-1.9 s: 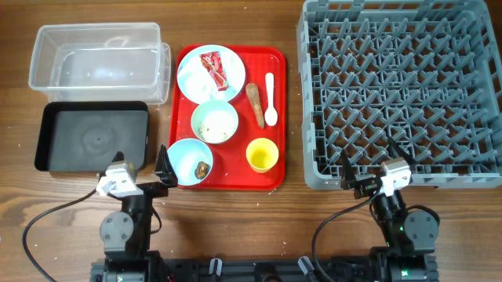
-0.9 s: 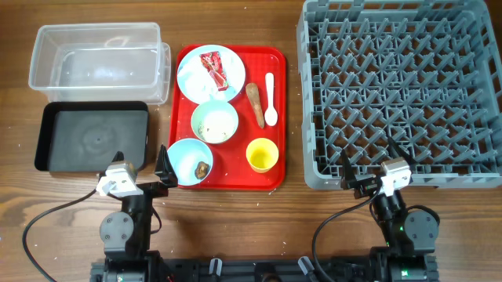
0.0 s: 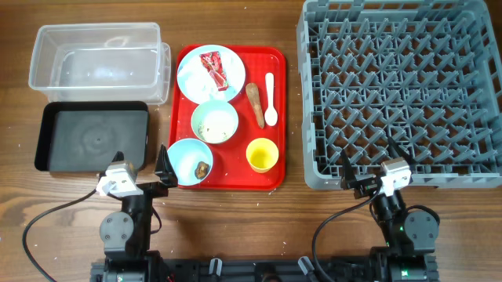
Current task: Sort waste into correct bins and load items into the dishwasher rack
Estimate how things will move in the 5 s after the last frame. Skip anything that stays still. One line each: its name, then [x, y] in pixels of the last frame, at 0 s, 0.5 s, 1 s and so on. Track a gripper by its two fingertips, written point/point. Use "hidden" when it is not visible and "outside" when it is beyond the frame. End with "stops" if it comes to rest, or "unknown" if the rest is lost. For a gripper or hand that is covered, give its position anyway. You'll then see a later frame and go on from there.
crumpled white napkin: [206, 78] [206, 78] [206, 78] [206, 78] [206, 78] [206, 78] [206, 78] [205, 78] [203, 78] [201, 78] [179, 78]
robot's left gripper: [122, 152]/[162, 146] [122, 152]/[162, 146] [122, 152]/[162, 146] [122, 152]/[162, 146] [122, 152]/[162, 146] [122, 152]/[162, 146] [119, 121]/[164, 121] [178, 41]/[217, 43] [198, 62]/[231, 67] [216, 73]/[216, 73] [91, 25]/[100, 23]
robot's right gripper: [344, 150]/[387, 138] [344, 150]/[387, 138] [344, 150]/[387, 138] [344, 150]/[387, 138] [344, 150]/[387, 138] [345, 149]/[389, 138] [362, 130]/[415, 117] [354, 79]/[400, 65] [332, 95]/[368, 90] [332, 95]/[368, 90] [332, 91]/[368, 86]

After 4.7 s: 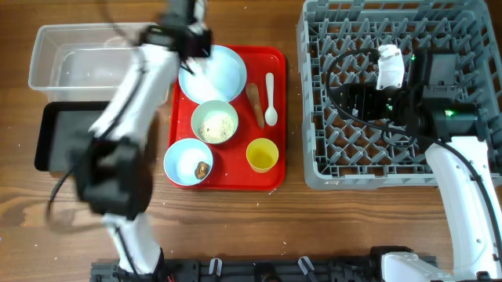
crumpled white napkin: [200, 78] [165, 78] [130, 77] [109, 77] stops
green bowl: [214, 121] [214, 121] [214, 121] [214, 121] [214, 121] [214, 121] [214, 121] [214, 121] [201, 120] [152, 121] [100, 121]
white rice: [216, 127] [216, 127] [216, 127] [216, 127] hidden [216, 127] [216, 127] [216, 127] [202, 125] [150, 129] [100, 138]
robot's left gripper: [203, 48]/[203, 48] [90, 57]/[125, 46] [141, 55]/[180, 50] [218, 97]/[248, 102] [234, 130]/[249, 131] [233, 133]/[245, 134] [240, 126]/[240, 126] [236, 128]/[239, 129] [242, 116]/[242, 116] [148, 102]/[148, 102] [100, 106]/[100, 106]

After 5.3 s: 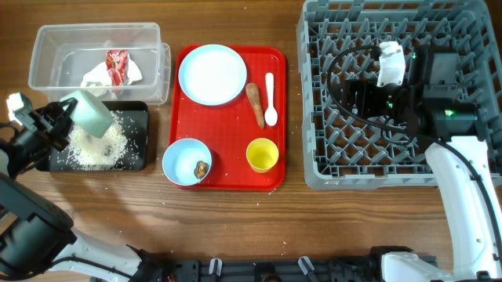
green bowl: [89, 113] [145, 112] [201, 112] [217, 116] [222, 121] [222, 121] [222, 121] [222, 121] [224, 119] stops
light blue bowl: [188, 161] [188, 161] [188, 161] [188, 161] [187, 159] [162, 141] [128, 121] [150, 116] [180, 140] [198, 156] [199, 159]
brown food scrap: [202, 169] [202, 169] [202, 169] [202, 169] [196, 167] [156, 149] [109, 137] [104, 148] stops
robot's left gripper: [77, 100]/[77, 100] [83, 97]/[83, 97] [221, 103]/[222, 103] [212, 124]/[243, 128] [207, 157]/[223, 155] [190, 127]/[190, 127] [89, 109]/[89, 109] [141, 102]/[141, 102] [214, 144]/[216, 144] [209, 163]/[229, 163] [212, 127]/[235, 128]

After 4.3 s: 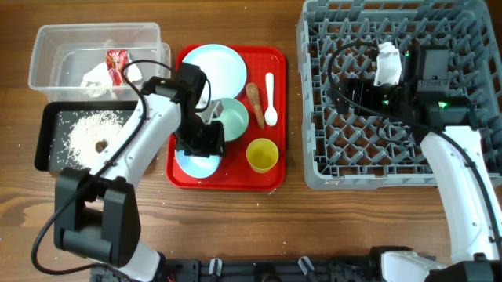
yellow cup: [262, 155] [262, 155] [262, 155] [262, 155] [267, 153] [255, 110] [254, 78] [250, 75] [274, 73] [326, 70] [331, 135]
robot's left gripper: [212, 154]/[226, 154] [210, 150]/[231, 151] [207, 134]/[230, 135] [240, 139]/[264, 142] [255, 150]/[256, 150] [241, 114]/[241, 114] [241, 82]/[241, 82] [239, 79]/[239, 79] [241, 82]/[240, 79] [239, 78]/[241, 75] [175, 96]/[188, 89]
robot's right gripper: [330, 91]/[365, 91] [330, 90]/[365, 90] [330, 90]/[365, 90] [330, 88]/[365, 87] [330, 88]/[365, 88] [320, 86]/[351, 84] [274, 90]/[291, 72] [263, 92]/[264, 64] [261, 87]/[260, 72] [336, 80]/[353, 82] [330, 151]/[353, 153]

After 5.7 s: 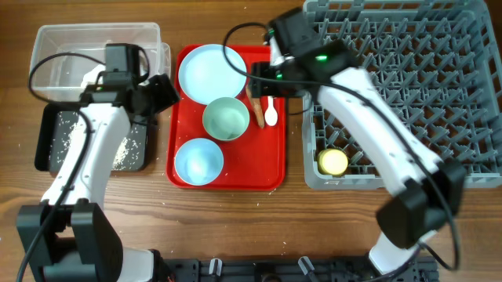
green bowl: [226, 118] [220, 122] hidden [358, 9] [337, 35] [328, 50] [326, 54] [326, 54] [326, 54] hidden hidden
light blue bowl: [199, 161] [197, 162] [195, 161] [195, 161] [195, 161] [195, 161] [195, 161] [216, 137] [249, 97] [372, 63] [351, 82]
robot's left gripper: [155, 105]/[178, 92] [139, 113]/[170, 92] [139, 113]/[170, 92] [139, 113]/[170, 93] [139, 113]/[170, 93] [139, 114]/[170, 93] [139, 112]/[169, 91] [116, 80]/[151, 62] stops
robot's right gripper: [251, 85]/[276, 85] [242, 126]/[243, 126] [384, 6]/[385, 6] [369, 2]/[370, 2] [339, 28]/[352, 24] [267, 45]/[305, 31] [210, 140]/[236, 138] [216, 152]/[221, 152] [279, 96]/[279, 96] [380, 57]/[380, 57] [365, 65]/[366, 65]

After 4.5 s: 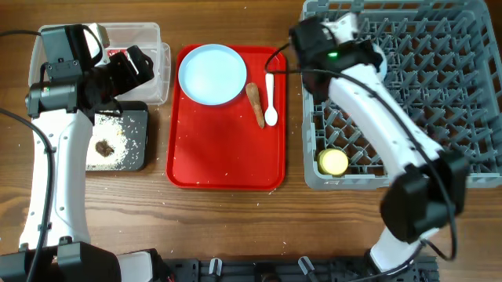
light blue bowl: [372, 63] [351, 82] [330, 102] hidden [327, 105] stops
light blue plate: [212, 74] [212, 74] [212, 74] [212, 74] [212, 74] [206, 87] [256, 43] [320, 30] [367, 66] [373, 67] [373, 67]
robot's left gripper: [116, 80]/[151, 62] [117, 80]/[151, 62] [117, 80]/[151, 62] [117, 80]/[151, 62] [117, 80]/[151, 62] [117, 80]/[151, 62] [117, 80]/[151, 62] [116, 80]/[151, 62] [117, 80]/[151, 62] [116, 79]/[151, 61] [154, 78]/[188, 63]
robot's right gripper: [380, 57]/[380, 57] [365, 65]/[366, 65] [322, 100]/[336, 78] [211, 62]/[241, 51] [224, 98]/[242, 100] [230, 100]/[231, 100] [253, 41]/[253, 41] outside [390, 35]/[390, 35] [371, 8]/[427, 3] [388, 15]/[442, 20]

